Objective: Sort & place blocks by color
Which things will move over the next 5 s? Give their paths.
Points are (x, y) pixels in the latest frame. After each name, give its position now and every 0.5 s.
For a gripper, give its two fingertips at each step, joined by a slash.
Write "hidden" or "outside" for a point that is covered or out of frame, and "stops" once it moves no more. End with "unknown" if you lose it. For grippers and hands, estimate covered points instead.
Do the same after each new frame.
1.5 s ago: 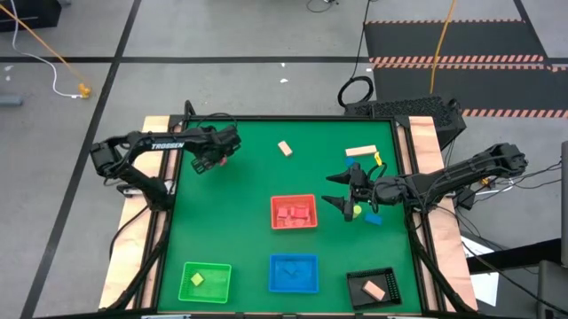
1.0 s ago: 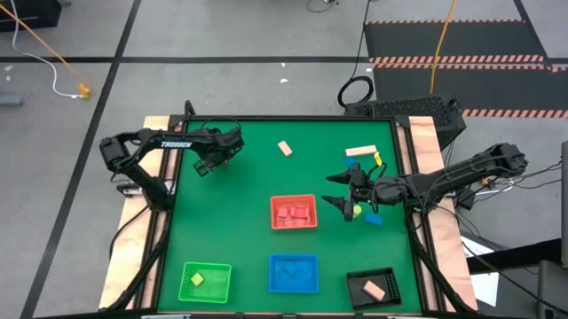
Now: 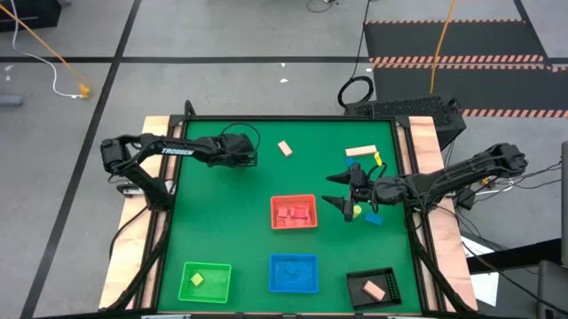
robot's left gripper: (238, 159)/(244, 159) (273, 162)/(278, 165) (290, 186)/(291, 191) (289, 196)/(290, 197) (290, 195)/(290, 196) (285, 181)/(286, 182) (282, 178)/(283, 179) (281, 176)/(282, 178) (280, 168)/(285, 177) (290, 170)/(293, 178) (285, 159)/(293, 173)

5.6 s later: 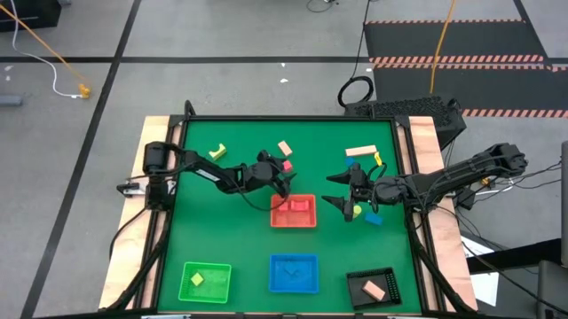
red cube: (287, 166) (287, 166) (287, 166) (287, 166) (287, 166) (288, 166) (290, 162) (291, 158) (289, 180) (288, 201) (286, 210)
robot's left gripper: (287, 160)/(296, 173) (283, 158)/(289, 171) (283, 157)/(288, 171) (282, 158)/(287, 173) (283, 160)/(288, 174) (287, 164)/(291, 177) (288, 165)/(290, 171) (296, 162)/(297, 168) (295, 212)/(295, 219) (289, 209)/(290, 216) (289, 207)/(290, 219)

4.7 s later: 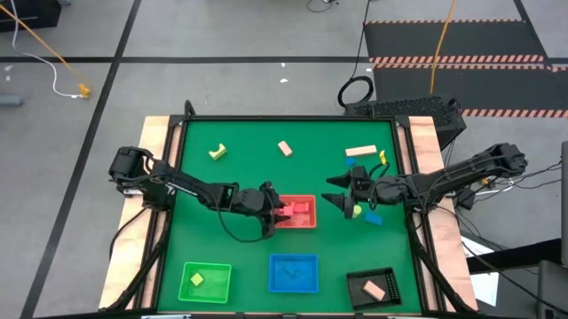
yellow-green cylinder: (355, 212) (355, 212) (355, 212) (355, 212) (355, 212) (355, 212) hidden hidden hidden (317, 197) (311, 198)
robot's left gripper: (289, 208)/(290, 218) (291, 206)/(292, 219) (295, 205)/(296, 217) (297, 211)/(297, 223) (297, 212)/(297, 224) (297, 208)/(297, 220) (297, 208)/(297, 220) (297, 208)/(297, 220) (297, 208)/(297, 220) (300, 192)/(302, 205) (304, 190)/(306, 204)
robot's right gripper: (321, 194)/(326, 181) (323, 193)/(326, 182) (334, 177)/(337, 163) (364, 147)/(364, 128) (339, 158)/(350, 143) (349, 195)/(360, 186) (349, 213)/(361, 202) (352, 210)/(356, 207) (329, 200)/(332, 196) (312, 197)/(313, 193) (301, 198)/(301, 194)

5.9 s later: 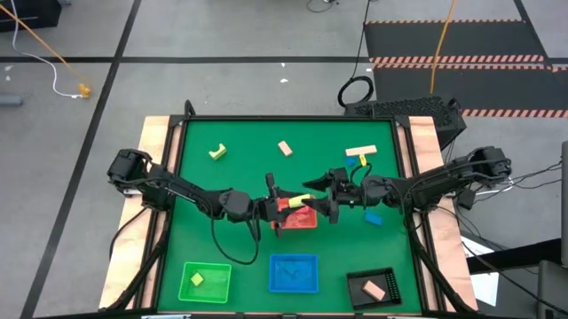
yellow-green cylinder: (300, 200) (266, 228) (232, 255) (206, 279) (213, 286) (219, 285) stops
blue cube: (350, 161) (350, 161) (350, 161) (350, 161) (350, 161) (349, 162) (348, 163) (344, 167) (339, 173) (335, 179) (331, 180)
robot's left gripper: (304, 197)/(305, 205) (290, 216)/(290, 224) (227, 257)/(227, 263) (198, 274)/(201, 281) (200, 282)/(203, 291) (221, 289)/(217, 299) (234, 277)/(229, 288) (237, 272)/(232, 283) stops
robot's right gripper: (301, 197)/(303, 183) (325, 179)/(335, 165) (347, 175)/(361, 160) (356, 176)/(366, 158) (351, 172)/(366, 159) (344, 162)/(361, 157) (342, 162)/(357, 158) (343, 163)/(348, 160) (328, 185)/(330, 182) (327, 175)/(331, 170) (328, 181)/(328, 169)

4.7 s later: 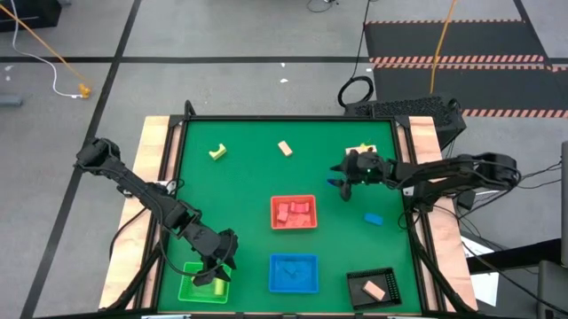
robot's left gripper: (235, 270)/(230, 281) (236, 269)/(231, 280) (239, 264)/(234, 275) (239, 263)/(234, 274) (239, 262)/(234, 273) (240, 261)/(235, 272) (245, 253)/(241, 265) stops
robot's right gripper: (326, 179)/(329, 168) (327, 179)/(329, 168) (320, 160)/(326, 155) (317, 154)/(321, 143) (310, 141)/(315, 134) (322, 160)/(324, 149) (336, 179)/(334, 167) (330, 184)/(325, 174) (332, 181)/(327, 171) (333, 186)/(328, 177) (337, 186)/(337, 180)

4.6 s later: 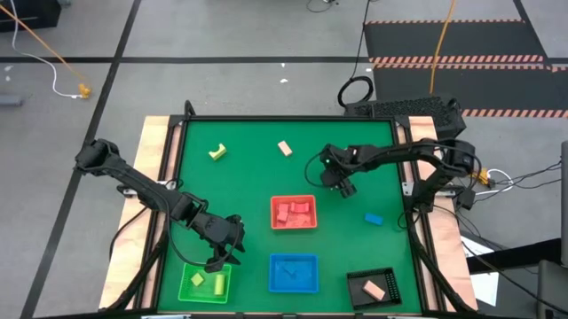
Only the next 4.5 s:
blue cube: hidden hidden hidden (325, 186) (317, 195) (304, 209) (295, 251) (296, 267) (300, 275) (300, 276)
robot's left gripper: (244, 252)/(240, 264) (245, 252)/(241, 263) (245, 252)/(241, 263) (245, 252)/(241, 263) (247, 249)/(243, 261) (254, 238)/(252, 250) (262, 230)/(261, 243) (264, 230)/(263, 243) (266, 225)/(265, 237) (266, 223)/(266, 235)
robot's right gripper: (335, 186)/(330, 177) (336, 187)/(337, 182) (332, 196)/(334, 190) (331, 194)/(333, 188) (325, 185)/(327, 180) (304, 215)/(304, 209) (294, 261)/(292, 255) (298, 275)/(296, 268) (299, 279)/(296, 267) (315, 217)/(318, 204)

